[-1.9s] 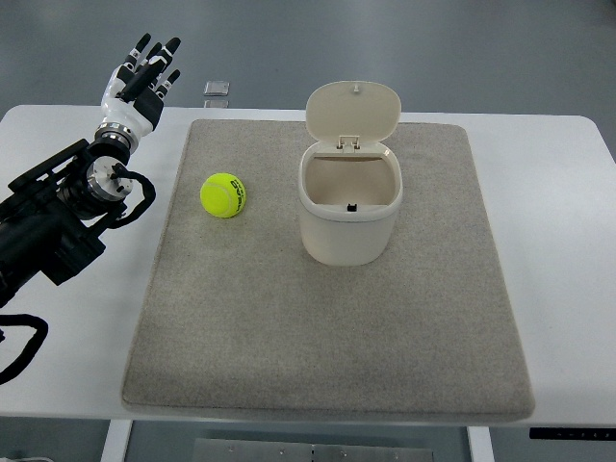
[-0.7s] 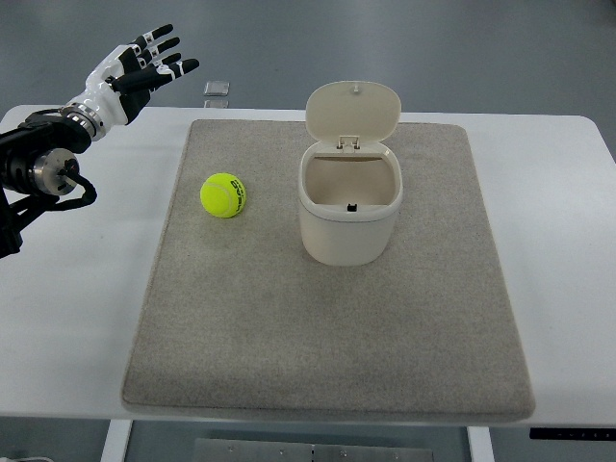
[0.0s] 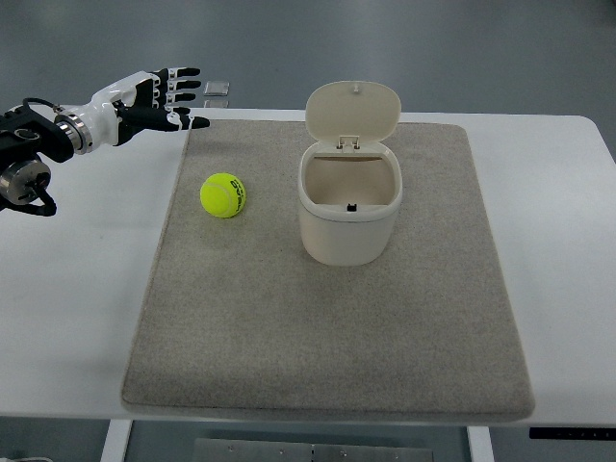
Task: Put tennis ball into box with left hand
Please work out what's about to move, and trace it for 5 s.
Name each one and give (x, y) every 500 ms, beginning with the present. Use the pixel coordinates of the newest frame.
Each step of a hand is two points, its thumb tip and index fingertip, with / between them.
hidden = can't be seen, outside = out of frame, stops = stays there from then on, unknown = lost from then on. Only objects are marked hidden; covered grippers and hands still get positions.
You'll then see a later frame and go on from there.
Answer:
black and white robot hand: (208, 123)/(198, 71) (218, 174)/(224, 115) (215, 189)/(229, 131) (210, 208)/(232, 154) (211, 215)/(235, 162) (216, 218)/(240, 166) (226, 223)/(251, 172) (227, 224)/(252, 177) (228, 221)/(252, 179) (232, 214)/(253, 176) (236, 208)/(254, 173)

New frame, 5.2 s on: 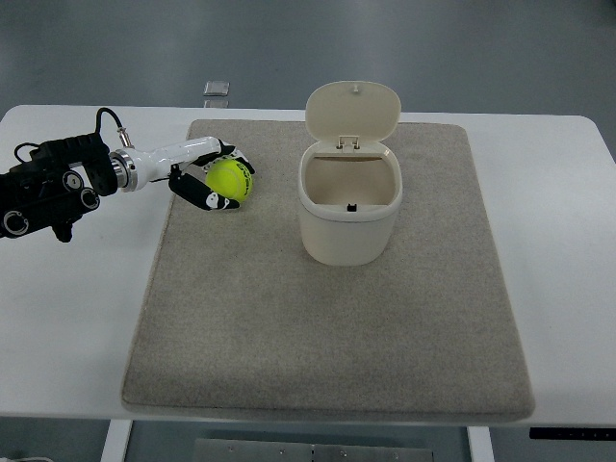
yellow tennis ball: (228, 183) (245, 171) (239, 145) (247, 116) (267, 100) (287, 113) (282, 109) (275, 113) (278, 126) (298, 141) (317, 157)
black and white robot hand: (238, 205)/(254, 172) (258, 191)/(268, 157) (253, 165)/(265, 129) (260, 136)/(275, 100) (280, 123)/(298, 84) (299, 136)/(319, 97) (293, 132)/(315, 92) (285, 137)/(308, 96) (286, 152)/(314, 109) (306, 167)/(333, 125) (326, 181)/(352, 142)

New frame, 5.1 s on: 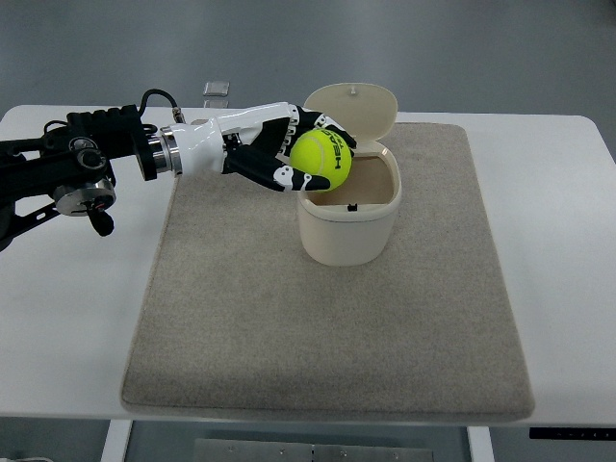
yellow tennis ball: (321, 160) (320, 158) (319, 156) (325, 153) (333, 170) (349, 210) (358, 217) stops
black and white robot hand: (329, 184)/(355, 145) (330, 181)/(353, 143) (330, 178)/(351, 141) (336, 175)/(356, 137) (338, 174)/(358, 126) (342, 174)/(363, 122) (351, 152)/(367, 130) (345, 104)/(358, 93) (314, 42)/(324, 32) (219, 7)/(229, 2) (175, 25)/(177, 16)

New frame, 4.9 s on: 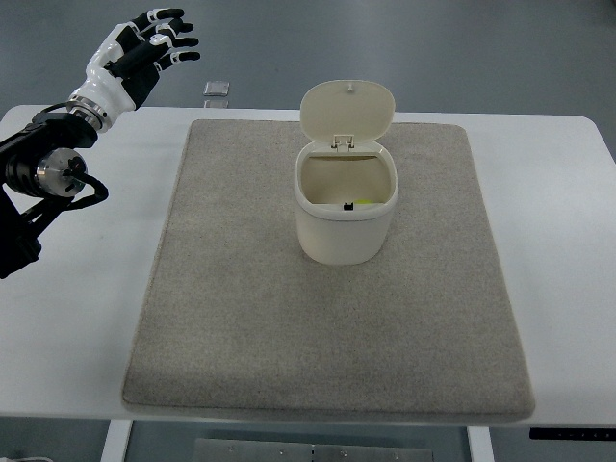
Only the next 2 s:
black and white robot hand: (180, 21)/(183, 13) (171, 45)/(161, 34) (177, 69)/(149, 56) (185, 84)/(156, 75) (175, 34)/(145, 26)

